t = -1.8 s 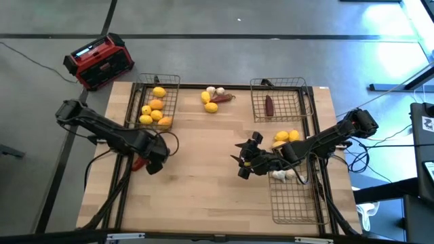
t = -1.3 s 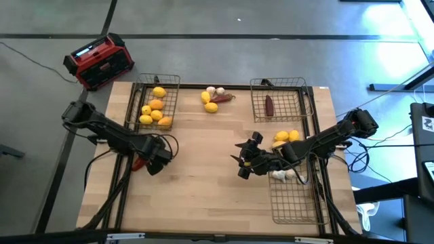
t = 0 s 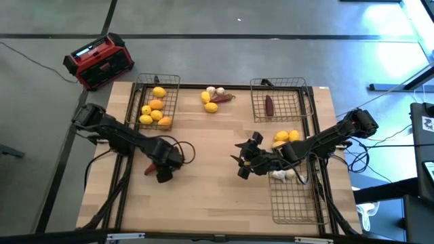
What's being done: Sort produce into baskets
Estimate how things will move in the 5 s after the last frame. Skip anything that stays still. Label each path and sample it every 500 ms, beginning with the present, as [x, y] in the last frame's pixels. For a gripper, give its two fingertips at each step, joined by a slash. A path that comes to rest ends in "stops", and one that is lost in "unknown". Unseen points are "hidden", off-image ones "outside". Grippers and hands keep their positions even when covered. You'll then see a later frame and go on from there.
dark red elongated vegetable: [153, 167] hidden [201, 160] [207, 159] [211, 157] [214, 155] [225, 143] [247, 118] [267, 97] [275, 96] [278, 100]
robot's left gripper: [162, 162]/[163, 167] [182, 159]/[183, 165] [202, 156]/[202, 162] [209, 153]/[209, 159] [215, 151]/[215, 157] [215, 151]/[215, 158] [206, 148]/[207, 160] [206, 151]/[207, 162] stops
robot's right gripper: [231, 155]/[235, 146] [229, 157]/[234, 146] [222, 163]/[226, 150] [215, 163]/[218, 151] [209, 165]/[211, 155] [209, 160]/[210, 157] [221, 146]/[222, 142] [248, 117]/[251, 113] [268, 103]/[271, 100] [279, 95]/[283, 94] [278, 100]/[282, 99]

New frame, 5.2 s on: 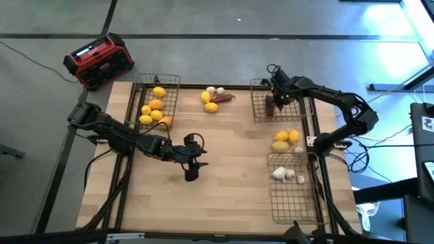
robot's left gripper: [207, 153]/[208, 164] [207, 153]/[208, 164] [207, 153]/[208, 164] [207, 153]/[208, 164] [207, 151]/[209, 162] [207, 151]/[209, 162] [211, 149]/[212, 159] [210, 131]/[213, 139] [208, 123]/[212, 131] [205, 117]/[211, 129] [204, 116]/[208, 132]
robot's right gripper: [278, 102]/[281, 101] [278, 107]/[281, 106] [278, 108]/[281, 107] [276, 108]/[283, 105] [275, 97]/[282, 94] [248, 108]/[252, 102] [233, 141]/[235, 132] [228, 150]/[230, 141] stops

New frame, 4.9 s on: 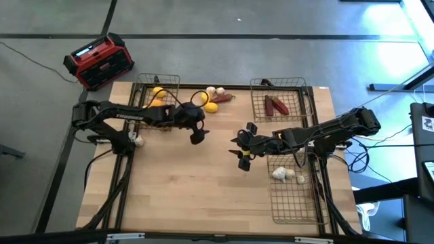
yellow lemon: [211, 107] [211, 107] [211, 107] [211, 107] [212, 108] [213, 109] [204, 102] [188, 91] [173, 80] [171, 85] [169, 90]
robot's left gripper: [204, 117]/[209, 132] [203, 104]/[208, 118] [207, 102]/[210, 115] [211, 103]/[213, 116] [211, 108]/[213, 118] [213, 110]/[214, 117] [212, 100]/[214, 108] [190, 86]/[194, 94] [168, 81]/[174, 87] [155, 87]/[163, 90] [154, 91]/[161, 96]

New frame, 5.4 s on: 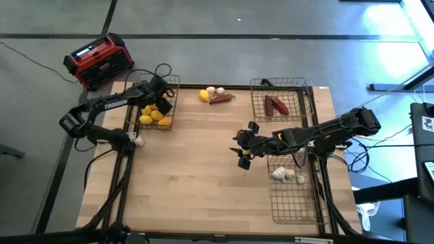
robot's left gripper: [156, 94]/[162, 100] [158, 94]/[164, 100] [157, 93]/[164, 102] [153, 86]/[161, 93] [167, 87]/[174, 95] [189, 92]/[194, 102] [199, 89]/[205, 99] [202, 88]/[210, 98] [200, 87]/[209, 95] [199, 87]/[209, 95] [199, 92]/[209, 99]

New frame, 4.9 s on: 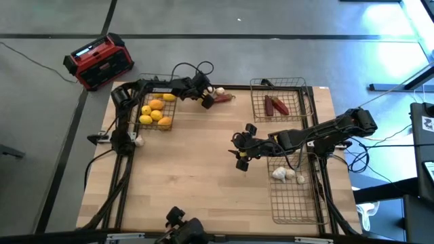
yellow lemon: hidden [205, 96] [203, 91] [185, 83] [166, 81] [162, 87] hidden hidden hidden [169, 109] [170, 110]
robot's left gripper: [199, 91]/[209, 99] [198, 95]/[205, 101] [202, 95]/[206, 101] [184, 81]/[189, 87] [158, 80]/[165, 86] [155, 89]/[162, 93] [159, 96]/[165, 100] [160, 97]/[166, 103] [159, 96]/[167, 103] [157, 89]/[166, 96] [165, 104]/[172, 114]

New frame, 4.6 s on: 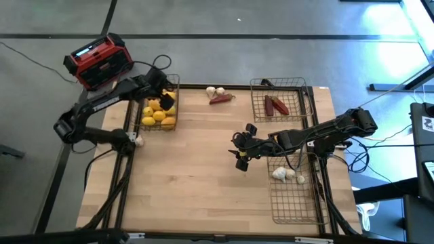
robot's left gripper: [159, 90]/[168, 98] [165, 110]/[171, 121] [163, 136]/[167, 147] [159, 147]/[163, 159] [148, 144]/[153, 155] [145, 143]/[151, 152] [144, 143]/[148, 151] [143, 141]/[146, 150] [139, 139]/[142, 149] stops

